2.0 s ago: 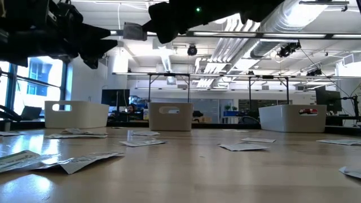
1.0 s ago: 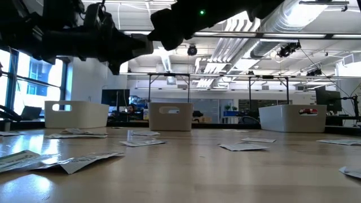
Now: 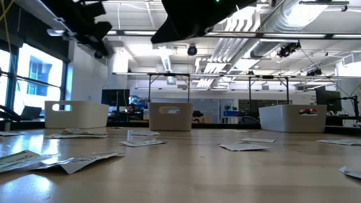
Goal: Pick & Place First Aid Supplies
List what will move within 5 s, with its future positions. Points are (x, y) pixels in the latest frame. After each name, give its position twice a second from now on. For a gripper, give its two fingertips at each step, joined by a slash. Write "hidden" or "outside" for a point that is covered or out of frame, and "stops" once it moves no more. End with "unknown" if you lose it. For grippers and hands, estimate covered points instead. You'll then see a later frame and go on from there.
small white square packet: (86, 48) (81, 86) hidden hidden hidden hidden hidden hidden hidden hidden hidden
small white square packet: (146, 134) (146, 134) (146, 134) (146, 134) (145, 134) (144, 134) (143, 130) (147, 112) (150, 95) (149, 83) (145, 79)
robot's left gripper: (106, 53)/(106, 53) (82, 87)/(82, 87) (77, 105)/(77, 105) (79, 106)/(84, 109) (95, 81)/(101, 82) (116, 84)/(120, 83) (113, 85)/(118, 84) (119, 90)/(124, 90) (139, 85)/(139, 81) (141, 83)/(142, 78) (143, 78)/(142, 70)
robot's right gripper: (152, 42)/(161, 41) (151, 49)/(159, 49) (147, 93)/(150, 90) (151, 108)/(156, 106) (152, 127)/(159, 124) (149, 134)/(156, 132) (157, 140)/(160, 139) (163, 129)/(163, 129) (161, 89)/(161, 88) (155, 77)/(155, 77) (154, 74)/(154, 74)

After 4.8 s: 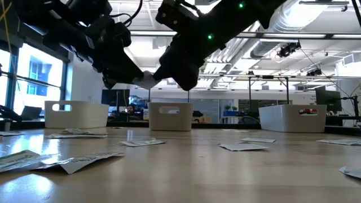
small white square packet: (147, 81) (143, 76) (123, 74) (98, 80) (83, 96) hidden hidden hidden hidden hidden hidden
robot's left gripper: (142, 81)/(141, 74) (144, 78)/(144, 75) (134, 87)/(134, 86) (95, 77)/(95, 77) (82, 95)/(82, 95) (81, 107)/(81, 107) (82, 102)/(85, 105) (96, 76)/(99, 78) (69, 84)/(68, 83) (26, 112)/(25, 112) (14, 119)/(14, 121)
robot's right gripper: (155, 76)/(155, 76) (150, 73)/(151, 73) (152, 60)/(157, 56) (159, 66)/(165, 61) (171, 63)/(176, 57) (170, 65)/(174, 60) (167, 71)/(171, 67) (185, 64)/(188, 61) stops

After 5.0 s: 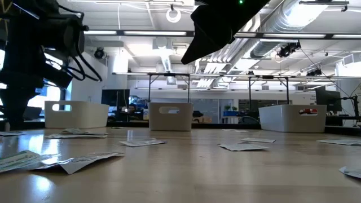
small white square packet: (8, 134) (7, 134) (15, 129) (51, 109) (68, 104) (83, 101) (92, 103) hidden hidden hidden hidden
robot's left gripper: (14, 119)/(14, 121) (4, 127)/(2, 130) (12, 126)/(12, 127) (63, 93)/(63, 93) (91, 81)/(91, 81) (79, 99)/(79, 99) (73, 103)/(74, 104) (74, 85)/(78, 89) (46, 93)/(40, 93) (21, 120)/(10, 123) (12, 131)/outside
robot's right gripper: (183, 63)/(187, 61) (183, 63)/(187, 61) (182, 64)/(186, 62) (182, 63)/(186, 62) (181, 63)/(185, 62) (181, 63)/(185, 62) (181, 66)/(185, 65) (177, 69)/(181, 68) stops

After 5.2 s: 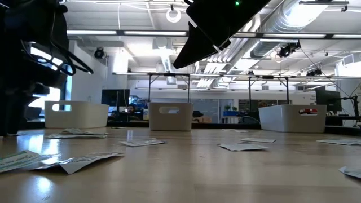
small white square packet: (12, 134) (28, 123) (92, 95) (97, 97) hidden hidden hidden hidden hidden hidden hidden
robot's left gripper: (9, 133)/outside (22, 125)/(21, 126) (102, 90)/(102, 90) (102, 94)/(102, 94) (85, 104)/(86, 105) (81, 105)/(85, 107) (105, 75)/(109, 74) (123, 69)/(123, 66) (128, 61)/(127, 56) (127, 61)/(127, 56) (134, 64)/(134, 59)
robot's right gripper: (175, 67)/(179, 66) (175, 67)/(179, 66) (175, 67)/(179, 66) (175, 67)/(179, 67) (175, 67)/(179, 67) (175, 68)/(179, 67) (233, 84)/(233, 84) (239, 104)/(234, 105) (242, 137)/(234, 134) (244, 153)/(237, 148) (242, 152)/(240, 151)

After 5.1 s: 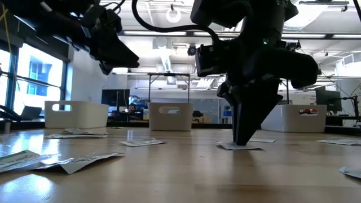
small white square packet: (238, 146) (223, 121) (207, 97) (194, 88) (183, 89) (171, 90) (126, 80) (89, 88) hidden hidden hidden
robot's left gripper: (138, 65)/(138, 59) (153, 65)/(151, 59) (161, 72)/(160, 64) (177, 76)/(177, 65) (184, 78)/(186, 67) (180, 84)/(180, 84) (125, 75)/(125, 75) (89, 84)/(89, 84) (84, 106)/(84, 106) (86, 112)/(89, 114) (90, 93)/(94, 94)
robot's right gripper: (241, 151)/(239, 149) (240, 146)/(240, 146) (212, 91)/(212, 91) (199, 78)/(199, 78) (193, 71)/(193, 71) (188, 72)/(189, 70) (185, 74)/(189, 68) (169, 66)/(172, 65) (171, 67)/(173, 67) (195, 88)/(196, 86) (225, 103)/(223, 102)

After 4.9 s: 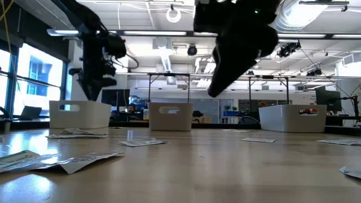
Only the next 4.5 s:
small white square packet: (258, 140) (258, 140) (258, 140) (258, 140) (258, 140) (257, 140) (245, 127) (218, 93) (191, 60) (184, 39)
robot's left gripper: (90, 97)/(93, 99) (94, 88)/(97, 87) (112, 82)/(114, 79) (111, 89)/(113, 88) (112, 90)/(114, 89) (112, 90)/(114, 88) (112, 90)/(114, 88) (119, 90)/(122, 88) (148, 61)/(147, 56) (161, 42)/(157, 30)
robot's right gripper: (212, 98)/(211, 96) (261, 113)/(258, 111) (245, 120)/(247, 117) (253, 134)/(246, 130) (253, 143)/(245, 138) (250, 143)/(247, 142) (247, 142)/(246, 142) (237, 127)/(237, 127) (189, 60)/(189, 60) (188, 34)/(188, 34)

